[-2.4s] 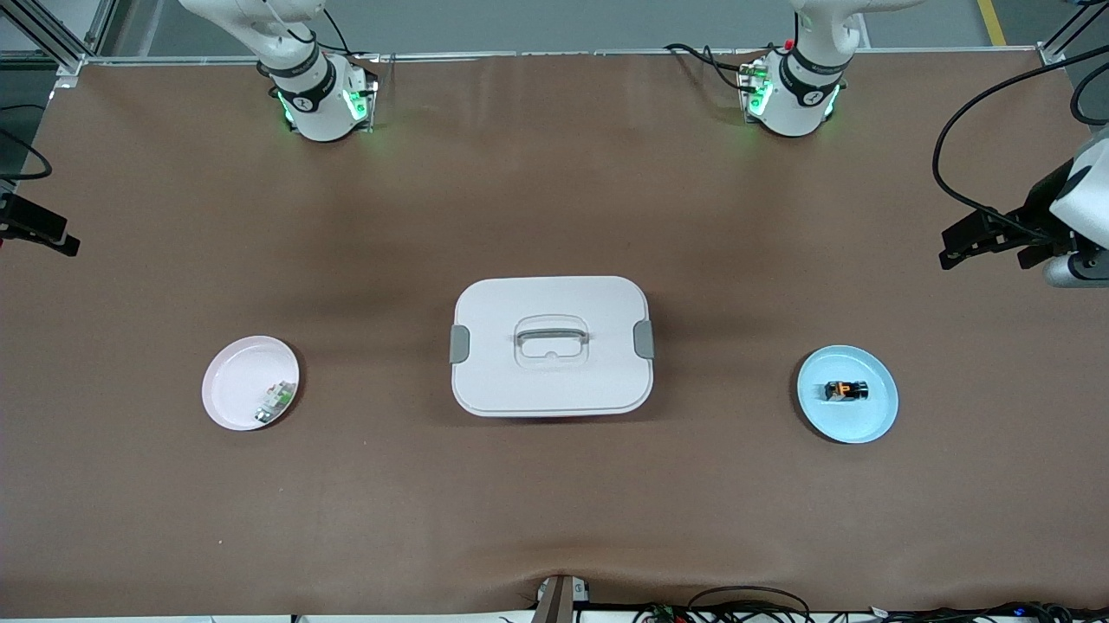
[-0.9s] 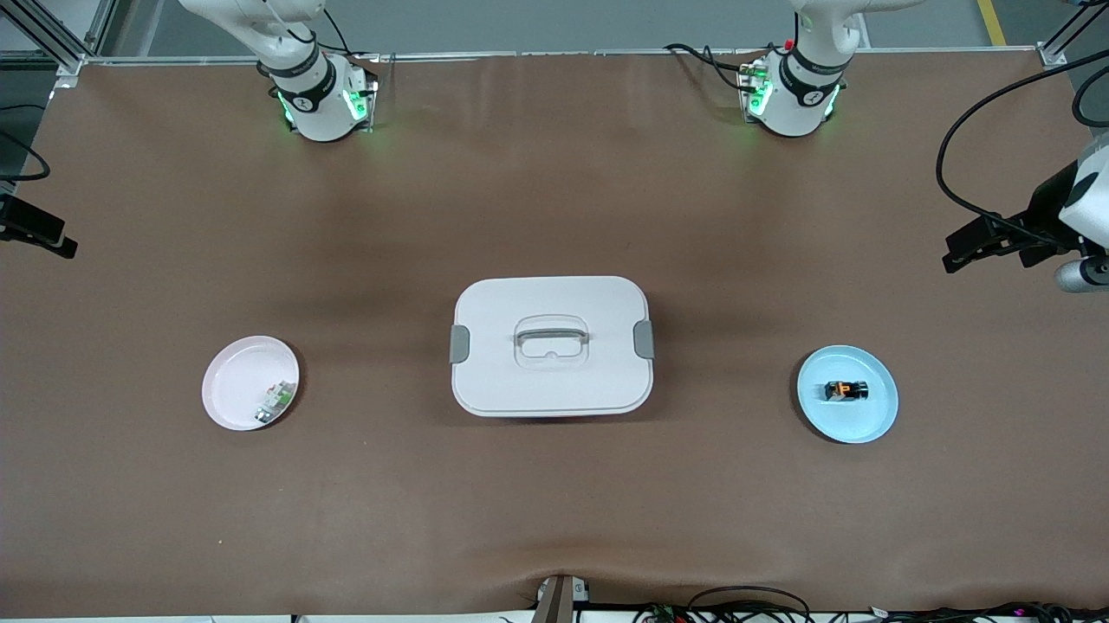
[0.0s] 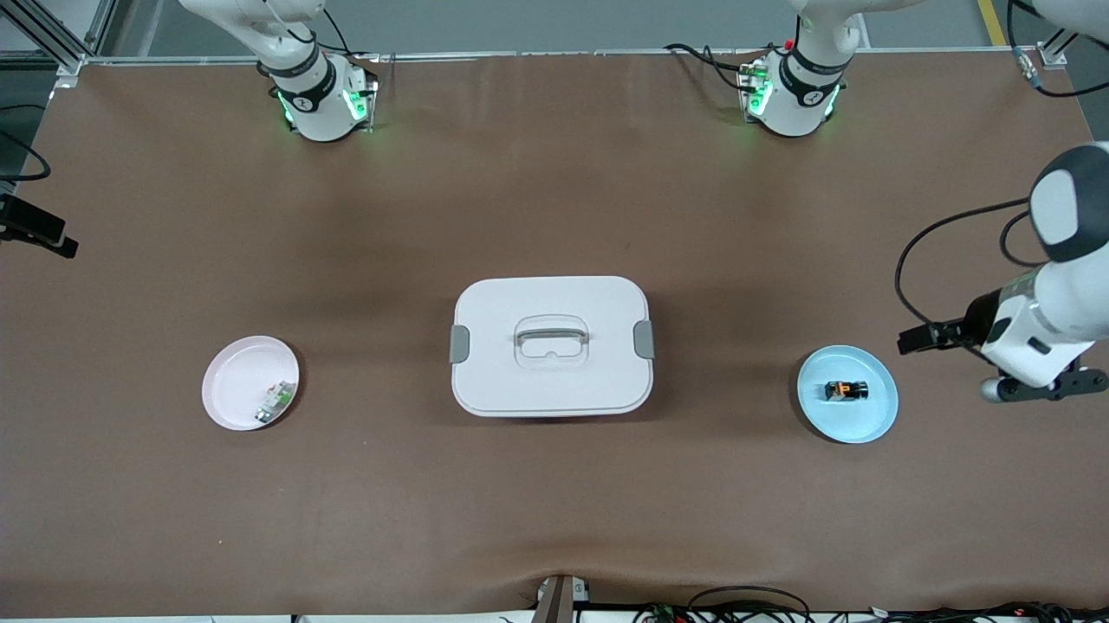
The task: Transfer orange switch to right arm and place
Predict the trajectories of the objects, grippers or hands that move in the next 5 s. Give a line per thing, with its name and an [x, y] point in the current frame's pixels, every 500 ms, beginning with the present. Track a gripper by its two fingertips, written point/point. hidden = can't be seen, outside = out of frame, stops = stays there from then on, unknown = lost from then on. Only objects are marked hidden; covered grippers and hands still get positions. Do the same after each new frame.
orange and black switch: [846, 391] [846, 391] [846, 391] [846, 391] [846, 391] [846, 391] [846, 391] [844, 392] [856, 384] [847, 352] [787, 312]
robot's left gripper: [904, 348]/[962, 341] [864, 390]/[916, 384] [842, 395]/[891, 390] [829, 391]/[876, 390] [825, 391]/[872, 390] [822, 394]/[868, 393] [824, 396]/[860, 394] [825, 398]/[860, 394] [852, 398]/[888, 391] [855, 359]/[889, 345] [773, 312]/[803, 294]

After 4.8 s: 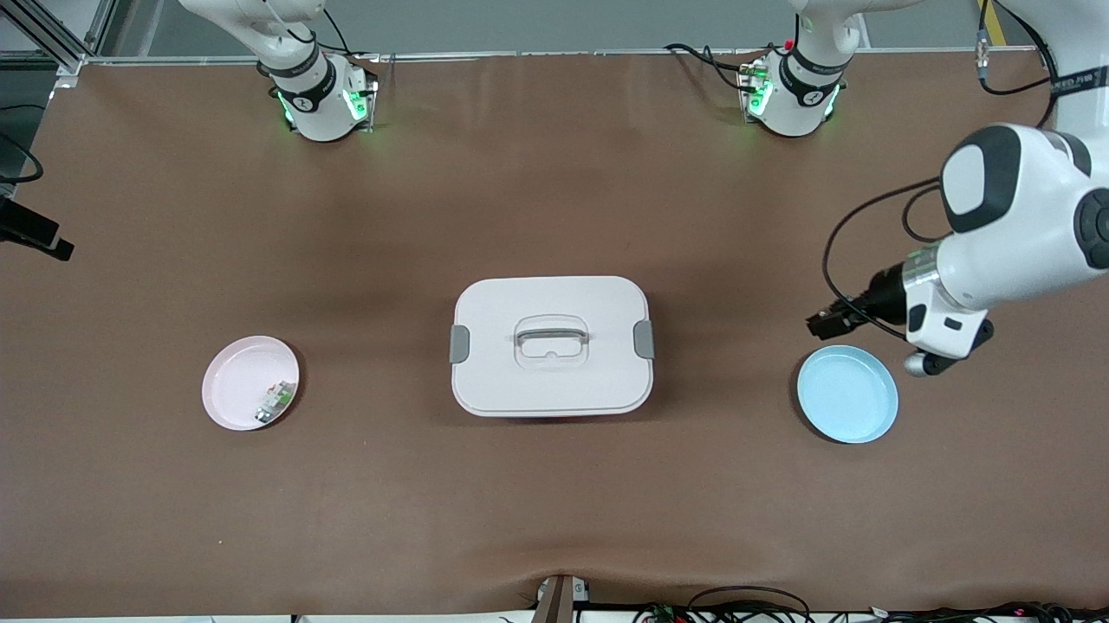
orange and black switch: [821, 324] [731, 293] [641, 263] [558, 265] [507, 274] [506, 276] [495, 272] [484, 263] [479, 251] [477, 244] [477, 242]
robot's left gripper: [811, 330]/[842, 311] [704, 283]/[737, 269] [631, 273]/[666, 267] [522, 253]/[560, 254] [497, 285]/[518, 260] [505, 294]/[506, 254] [495, 292]/[486, 248] [483, 277]/[478, 236] [483, 266]/[483, 225] [476, 256]/[477, 215] [476, 256]/[477, 215]
robot's right gripper: outside/[68, 254] outside/[64, 251] outside/[65, 247] outside/[61, 247] [20, 265]/[84, 267] [102, 262]/[135, 258] [180, 261]/[195, 247] [279, 262]/[305, 243] [358, 262]/[390, 243] [417, 263]/[447, 246] [443, 259]/[475, 244]

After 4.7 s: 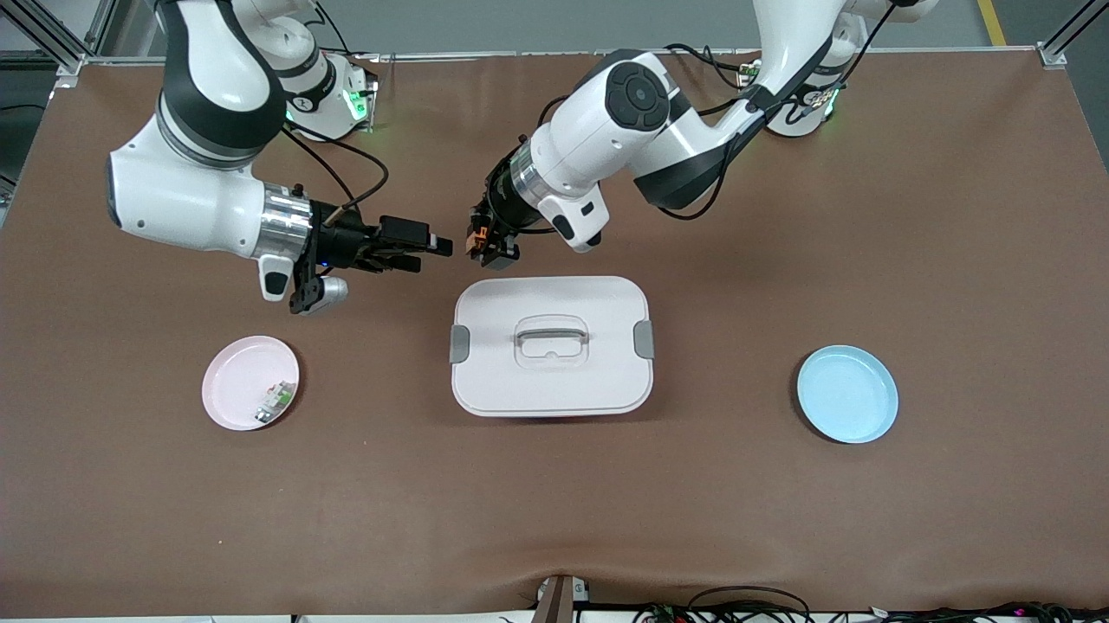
orange and black switch: [477, 242] [477, 242] [477, 242] [477, 242] [477, 242] [477, 242] [473, 245] [465, 251] [437, 260] [344, 276] [251, 293]
robot's left gripper: [476, 256]/[478, 215] [476, 256]/[477, 215] [476, 256]/[477, 215] [476, 256]/[478, 215] [476, 257]/[478, 216] [477, 257]/[479, 216] [477, 257]/[479, 216] [481, 265]/[483, 213] [489, 275]/[489, 220] [533, 299]/[536, 242] [612, 337]/[619, 281]
robot's right gripper: [423, 264]/[453, 249] [451, 254]/[483, 239] [451, 250]/[483, 235] [464, 243]/[494, 229] [483, 242]/[505, 232] [489, 242]/[503, 234] [489, 242]/[503, 234] [486, 244]/[501, 236] [450, 259]/[466, 247] [329, 285]/[344, 268] [238, 303]/[251, 283]

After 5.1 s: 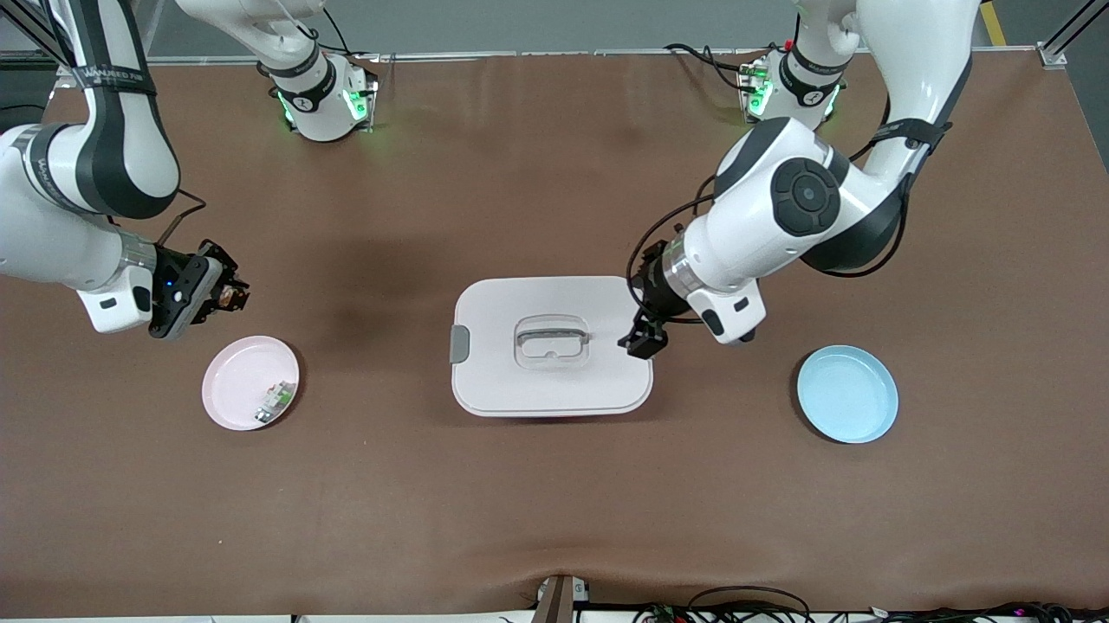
orange and black switch: [232, 296] [223, 335] [216, 366] [223, 380] [233, 383] stops
robot's left gripper: [624, 343]/[633, 288] [680, 348]/[705, 302] [753, 331]/[794, 303] [809, 300]/[863, 297] [843, 297]/[899, 297] [888, 304]/[948, 301] [932, 303]/[996, 299] [948, 288]/[1016, 284] stops
robot's right gripper: [229, 307]/[242, 286] [218, 347]/[230, 326] [209, 383]/[218, 362] [219, 396]/[227, 376] [231, 396]/[238, 376] [239, 395]/[247, 376] [238, 397]/[245, 378] [233, 406]/[247, 368] [229, 401]/[245, 358] [184, 382]/[213, 336] [146, 373]/[192, 337]

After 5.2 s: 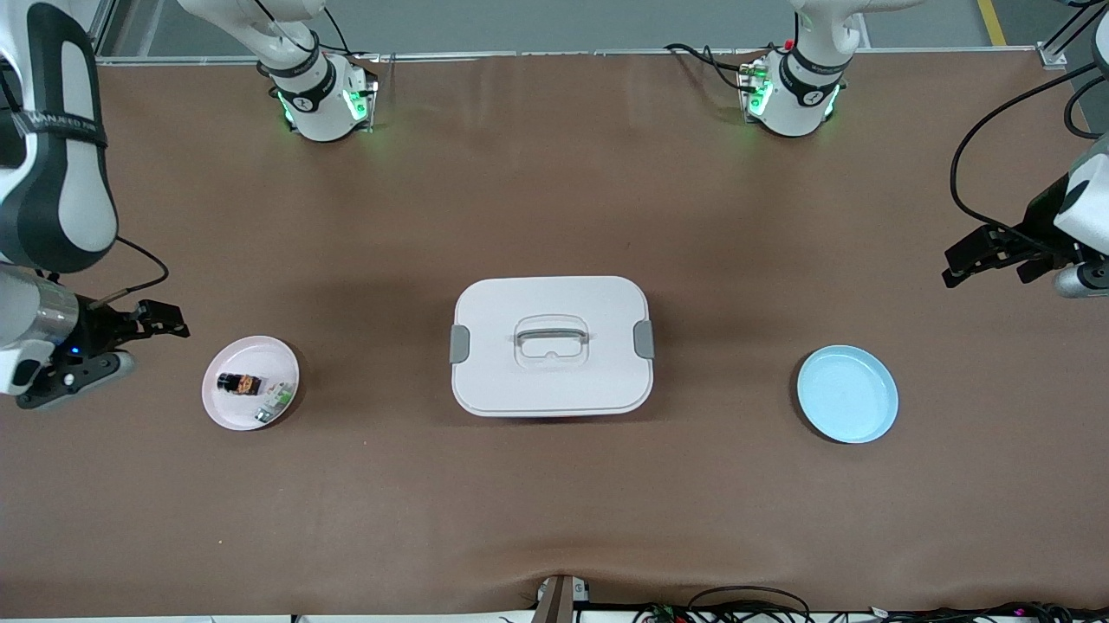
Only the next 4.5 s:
robot's left gripper: [949, 282]/[1018, 278] [943, 282]/[1012, 278] [950, 274]/[1021, 270] [950, 260]/[1022, 256] [943, 243]/[1014, 239] [945, 242]/[1016, 239] [948, 248]/[1020, 245] [958, 255]/[1031, 252] [935, 244]/[1006, 242] [928, 235]/[998, 233]
robot's right gripper: [129, 357]/[183, 332] [87, 330]/[149, 317] [71, 325]/[133, 314] [22, 314]/[89, 305] [26, 300]/[93, 296] [11, 293]/[79, 290] outside/[70, 288] [20, 289]/[95, 283] [8, 260]/[84, 254] [16, 253]/[90, 248]

